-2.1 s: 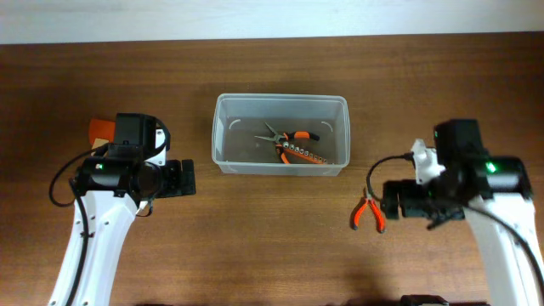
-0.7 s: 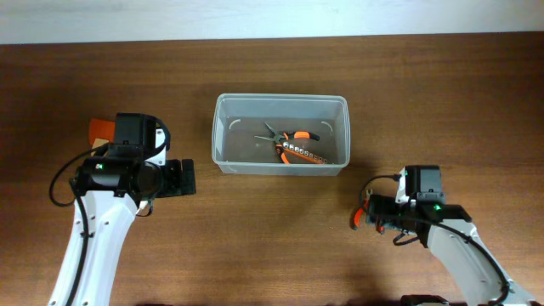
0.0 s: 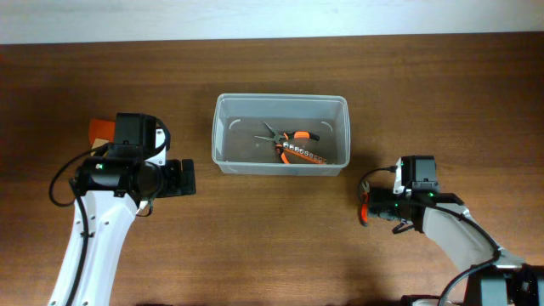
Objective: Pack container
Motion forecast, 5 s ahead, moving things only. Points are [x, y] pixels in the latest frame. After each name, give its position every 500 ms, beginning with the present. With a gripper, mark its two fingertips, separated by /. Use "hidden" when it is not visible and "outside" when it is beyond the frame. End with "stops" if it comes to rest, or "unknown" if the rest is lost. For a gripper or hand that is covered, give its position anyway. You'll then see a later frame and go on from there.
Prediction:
small red-handled cutters: [372, 205] [374, 201] [379, 198] [383, 195] [384, 191] [375, 182] [353, 164] [330, 146] [324, 143] [327, 149] [328, 149]
robot's left gripper: [146, 185]/[191, 180] [146, 185]/[191, 180] [146, 185]/[191, 180] [146, 185]/[191, 180] [146, 185]/[191, 180] [146, 185]/[191, 180] [146, 185]/[191, 180] [146, 185]/[191, 180] [146, 185]/[191, 180] [146, 185]/[190, 180] [102, 182]/[154, 178]
robot's right gripper: [373, 205]/[410, 209] [377, 203]/[405, 205] [383, 203]/[397, 204] [388, 204]/[393, 204] [390, 203]/[391, 203] [407, 140]/[407, 141] [353, 121]/[354, 121] [328, 135]/[328, 135] [333, 139]/[337, 136] [330, 141]/[341, 134] [357, 76]/[403, 56]

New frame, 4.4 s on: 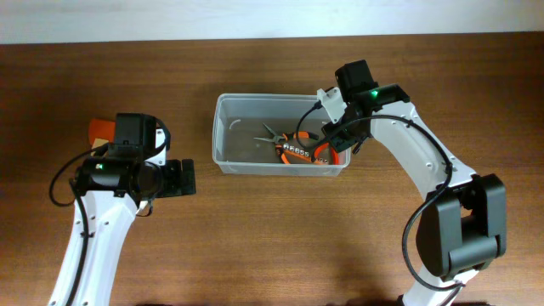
pack of coloured screwdrivers: [138, 193] [138, 193] [138, 193] [138, 193] [136, 193] [135, 193] [134, 192] [140, 186] [165, 140] [233, 113] [264, 119]
robot's left gripper: [146, 185]/[191, 180] [117, 175]/[168, 173] [85, 175]/[136, 173] [111, 174]/[150, 182] [122, 180]/[156, 191] [123, 183]/[156, 194] [131, 184]/[154, 192] [138, 182]/[160, 190] [146, 125]/[170, 135] [244, 78]/[256, 105] [270, 109]/[277, 133]
robot's right gripper: [332, 141]/[340, 136] [336, 89]/[376, 67] [393, 77]/[444, 64] [395, 73]/[446, 61] [396, 71]/[448, 59] [398, 69]/[451, 57] [399, 69]/[451, 57] [409, 68]/[462, 58] stops

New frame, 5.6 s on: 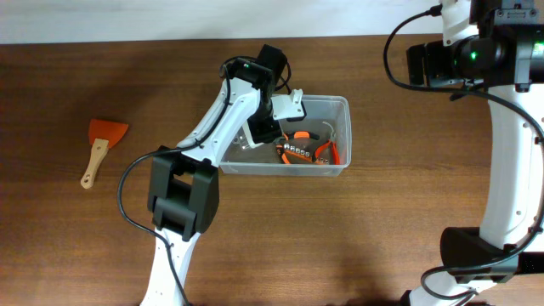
small red-handled cutters: [328, 149] [328, 149] [321, 152] stops
pack of coloured screwdrivers: [257, 133] [251, 144] [241, 155] stops
clear plastic bin: [281, 134] [281, 134] [275, 140] stops
orange and black long-nose pliers: [287, 142] [287, 142] [281, 147] stops
robot's left gripper: [265, 117]/[271, 140] [258, 131]/[265, 152] [247, 144]/[254, 165] [243, 136]/[253, 160] [237, 119]/[254, 150] [95, 80]/[142, 100] [17, 118]/[80, 117] [56, 143]/[100, 147] [79, 161]/[116, 167] [83, 170]/[119, 176] [84, 170]/[118, 175]

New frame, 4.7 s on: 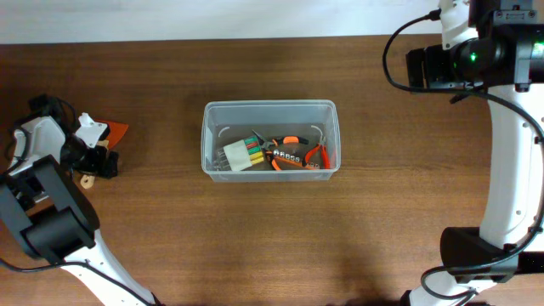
orange scraper with wooden handle: [103, 150] [103, 150] [104, 151] [108, 151] [118, 126] [131, 91] [154, 69] [215, 98] [275, 127] [275, 137] [275, 144]
robot's left gripper: [83, 169]/[119, 175] [87, 170]/[115, 175] [94, 172]/[108, 174] [99, 172]/[105, 173] [99, 172]/[105, 173] [103, 160]/[108, 161] [155, 82]/[161, 86] [251, 110]/[254, 115] [254, 142]/[257, 146] [252, 142]/[257, 150] [241, 134]/[258, 160]

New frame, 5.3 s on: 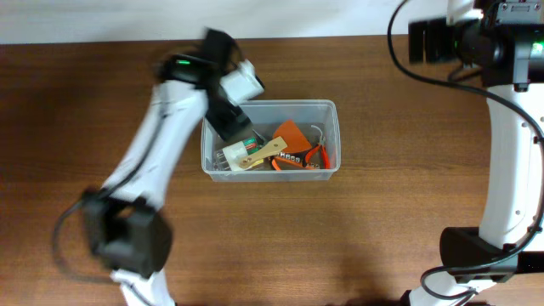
robot's left gripper: [216, 100]/[241, 132] [106, 39]/[157, 56] [106, 65]/[157, 77] [113, 140]/[165, 149] [113, 163]/[165, 170] [114, 166]/[166, 172] stops
robot's right gripper: [409, 36]/[464, 27] [402, 4]/outside [417, 72]/[474, 66] [412, 164]/[467, 161] [404, 202]/[457, 195] [404, 202]/[457, 194] [401, 219]/[455, 211] [388, 183]/[438, 176] [387, 188]/[434, 187] stops

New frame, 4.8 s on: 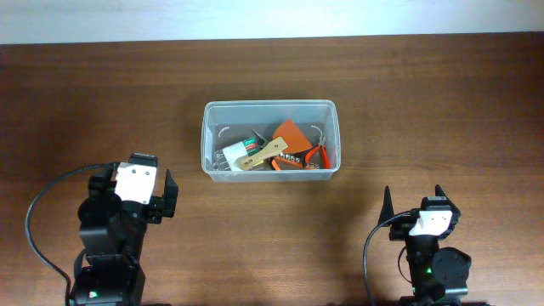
robot's left gripper: [115, 166]/[166, 173] [137, 184]/[187, 188] [130, 189]/[178, 184] [145, 193]/[192, 195] stops

